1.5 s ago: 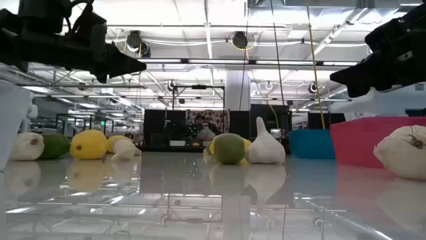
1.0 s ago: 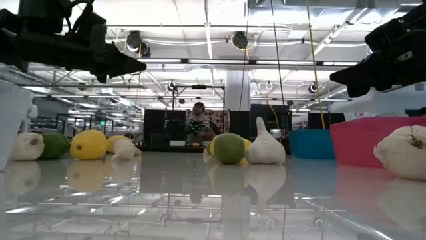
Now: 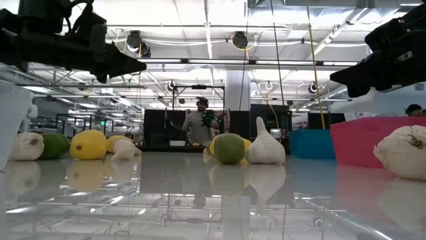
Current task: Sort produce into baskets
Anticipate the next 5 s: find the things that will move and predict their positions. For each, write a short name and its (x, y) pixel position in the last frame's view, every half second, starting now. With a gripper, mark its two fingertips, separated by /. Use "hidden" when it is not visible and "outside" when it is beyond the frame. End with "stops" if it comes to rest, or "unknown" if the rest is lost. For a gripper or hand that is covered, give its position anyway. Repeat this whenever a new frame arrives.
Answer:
robot's left gripper: (147, 66)/(147, 66) (147, 66)/(147, 66) (147, 66)/(147, 66) (147, 66)/(147, 66) (147, 66)/(147, 66) (147, 67)/(147, 67) (158, 37)/(157, 33) (157, 6)/outside (164, 10)/outside (171, 27)/(152, 9) (172, 32)/(151, 11)
robot's right gripper: (330, 77)/(330, 77) (330, 77)/(330, 77) (330, 77)/(330, 77) (330, 77)/(330, 77) (330, 77)/(330, 77) (328, 53)/(328, 53) (325, 36)/(325, 36) (301, 5)/(301, 5) outside outside/(425, 4) outside

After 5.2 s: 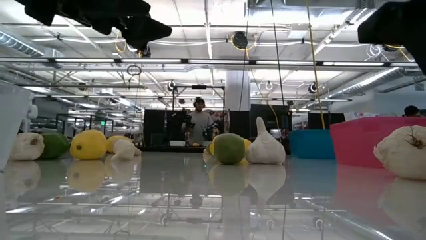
robot's left gripper: (172, 32)/(151, 12) (170, 37)/(149, 18) (170, 39)/(148, 20) (171, 43)/(152, 24) (167, 39)/(153, 23) (163, 43)/(158, 32) (163, 49)/(160, 38) (163, 48)/(159, 35) (163, 49)/(158, 36) (141, 73)/(136, 61) (144, 70)/(141, 58)
robot's right gripper: outside outside outside outside outside (401, 44)/(386, 51) (393, 61)/(389, 60) (393, 66)/(400, 67) (379, 59)/(385, 66) outside/(292, 31) (223, 78)/(241, 90)

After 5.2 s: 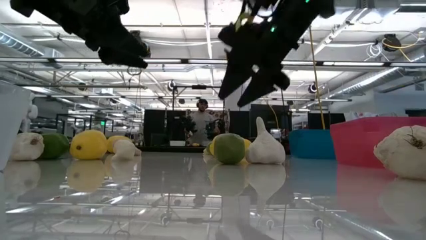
yellow lemon: hidden hidden hidden hidden hidden (254, 113) (286, 90) (335, 85) (381, 102) (409, 113) hidden
robot's left gripper: (149, 65)/(149, 54) (159, 63)/(162, 54) (167, 48)/(169, 39) (169, 48)/(170, 40) (170, 49)/(169, 41) (169, 55)/(168, 48) (165, 71)/(164, 62) (163, 71)/(159, 58) (152, 87)/(143, 76) (154, 74)/(146, 60) (151, 21)/outside
robot's right gripper: (220, 101)/(237, 108) (234, 120)/(247, 120) (238, 129)/(250, 129) (237, 144)/(249, 144) (233, 144)/(243, 145) (239, 129)/(244, 130) (279, 78)/(284, 84) (340, 65)/(347, 71) (389, 91)/(397, 91) (407, 113)/(417, 111) (412, 112)/(419, 111)

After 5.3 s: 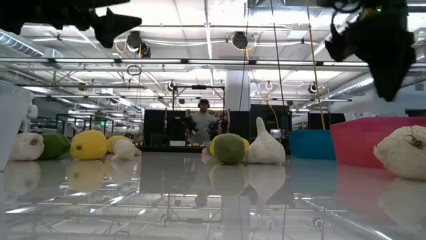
yellow lemon: (89, 145) (89, 145) (89, 145) (89, 145) (89, 145) (89, 143) (90, 135) (91, 126) (139, 105) (217, 75) hidden
robot's left gripper: (142, 21)/outside (130, 72)/(137, 63) (115, 88)/(126, 89) (103, 107)/(117, 108) (104, 108)/(118, 109) (104, 108)/(118, 109) (104, 108)/(118, 109) (104, 108)/(118, 110) (110, 111)/(120, 112) (135, 92)/(135, 82) (135, 88)/(131, 75)
robot's right gripper: (381, 97)/(388, 101) (233, 56)/(244, 72) (136, 66)/(153, 83) (82, 93)/(105, 110) (89, 107)/(119, 124) (74, 127)/(106, 141) (72, 147)/(105, 157) (78, 140)/(99, 148) (125, 110)/(141, 117) (216, 81)/(223, 86) (286, 69)/(287, 72)

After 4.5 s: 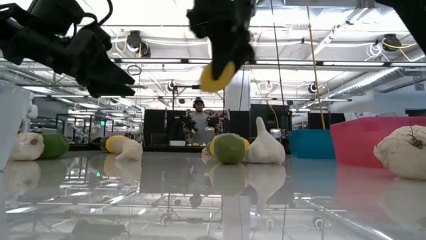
robot's left gripper: (135, 92)/(135, 82) (135, 88)/(131, 75) (136, 92)/(132, 80) (137, 89)/(133, 76) (139, 84)/(135, 70) (143, 68)/(137, 51) (145, 50)/(130, 31) (146, 67)/(134, 52) (145, 70)/(133, 56) stops
robot's right gripper: (216, 81)/(223, 86) (286, 69)/(287, 72) (378, 77)/(388, 78) (411, 94)/outside (352, 80)/(369, 93) (269, 51)/(282, 69) (230, 76)/(243, 93) (206, 93)/(221, 103) (204, 122)/(219, 127) (215, 135)/(226, 135) (219, 158)/(233, 156)

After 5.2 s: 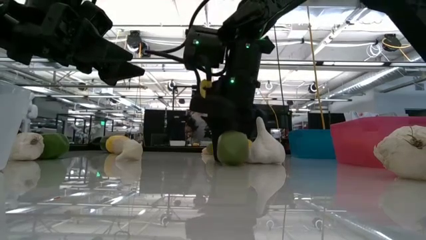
yellow lemon: (234, 147) (232, 143) (232, 112) (277, 79) (344, 64) hidden hidden hidden hidden hidden hidden
robot's left gripper: (145, 72)/(133, 58) (145, 73)/(133, 59) (145, 73)/(133, 59) (145, 73)/(133, 59) (145, 73)/(133, 59) (145, 73)/(133, 59) (145, 73)/(133, 59) (142, 93)/(140, 82) (134, 100)/(137, 92) (106, 113)/(118, 112) (88, 101)/(105, 106)
robot's right gripper: (219, 164)/(234, 161) (220, 156)/(230, 155) (213, 131)/(222, 131) (259, 80)/(265, 82) (339, 74)/(348, 80) (367, 89)/(376, 94) (384, 113)/(398, 117) (365, 103)/(383, 109) (251, 72)/(264, 87) (176, 96)/(189, 106) (119, 113)/(133, 119)

